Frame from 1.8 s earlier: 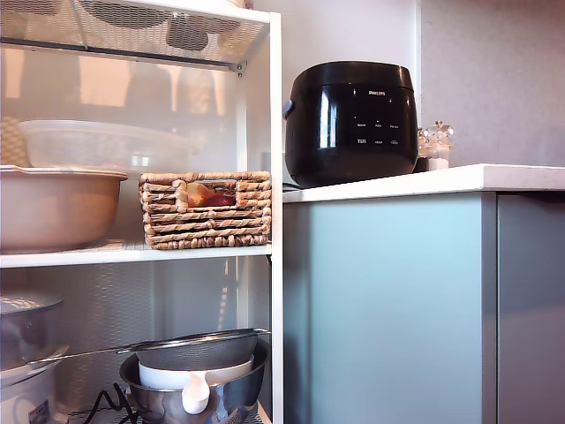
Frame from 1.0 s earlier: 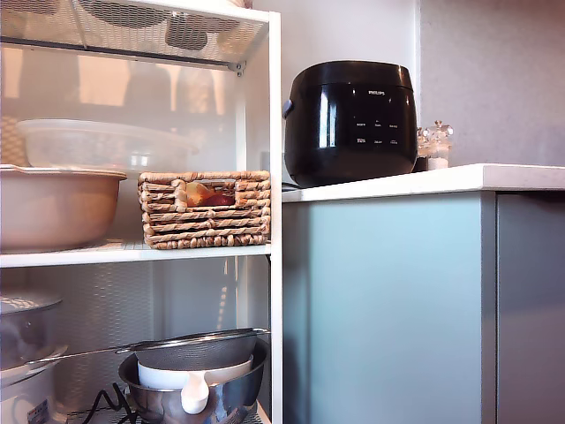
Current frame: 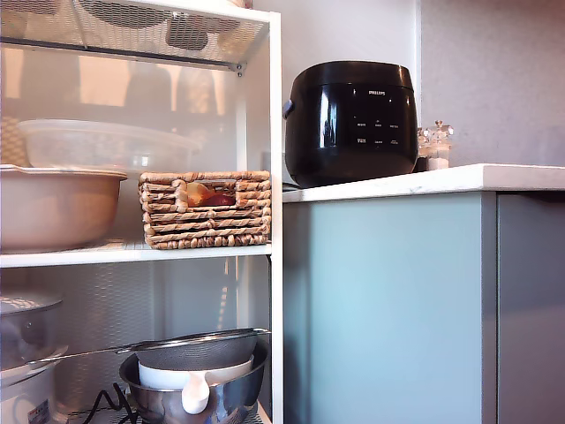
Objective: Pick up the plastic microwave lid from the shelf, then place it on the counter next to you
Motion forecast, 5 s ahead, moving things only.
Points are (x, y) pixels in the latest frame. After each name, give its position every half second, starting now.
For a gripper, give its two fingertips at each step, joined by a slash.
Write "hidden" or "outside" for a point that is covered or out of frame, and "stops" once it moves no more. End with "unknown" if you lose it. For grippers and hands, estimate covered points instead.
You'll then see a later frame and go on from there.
clear plastic microwave lid: (109, 147) (109, 147) (109, 147) (109, 147) (109, 147) (101, 147) (83, 146) (68, 141) (64, 130) (77, 105) (89, 79)
black robot gripper: outside outside outside (102, 119)/(102, 101) (98, 140)/(98, 123) (92, 153)/(90, 139) (93, 150)/(91, 141) (95, 149)/(94, 142) (102, 137)/(102, 130) (106, 101)/(107, 95) (110, 65)/(112, 60)

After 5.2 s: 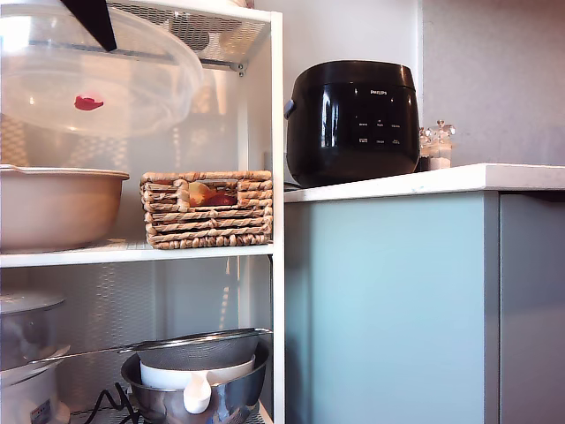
clear plastic microwave lid: (94, 69) (137, 51) (254, 18) (355, 7) (417, 21) (425, 53) (444, 43) (460, 53) (458, 71) (456, 89) (457, 98)
black robot gripper: (111, 50)/(114, 46) outside outside outside (368, 32)/(370, 24) (374, 77)/(377, 67) (408, 67)/(409, 58) (433, 76)/(433, 67) (432, 97)/(431, 88) (430, 118)/(430, 109) (433, 128)/(432, 120)

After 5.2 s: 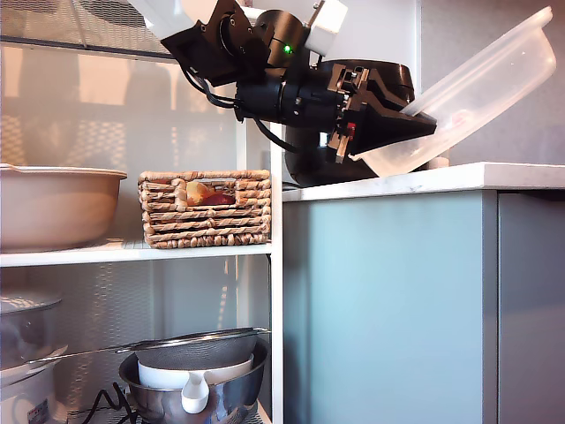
clear plastic microwave lid: (458, 100) (466, 135) (463, 141) (465, 139) (464, 146) stops
black robot gripper: (434, 130)/(433, 121) (442, 132)/(433, 112) (441, 129)/(441, 109) (443, 119)/(441, 97) (446, 122)/(442, 103) (460, 132)/(452, 100) (412, 35)/(406, 9) (322, 46)/(319, 26) (230, 61)/(230, 47) (136, 83)/(138, 73) (62, 110)/(63, 102)

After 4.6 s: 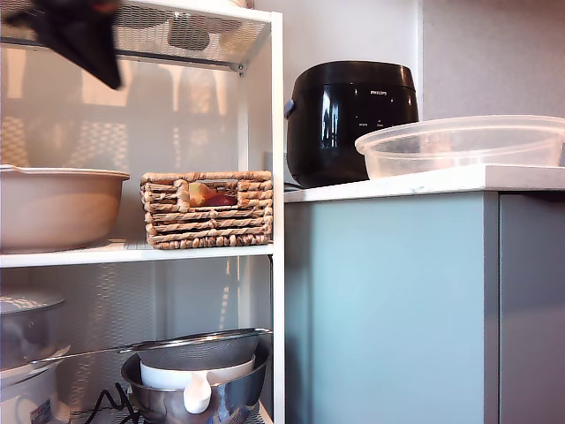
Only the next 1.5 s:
black robot gripper: (117, 87)/(119, 78) (48, 115)/(49, 108) outside outside

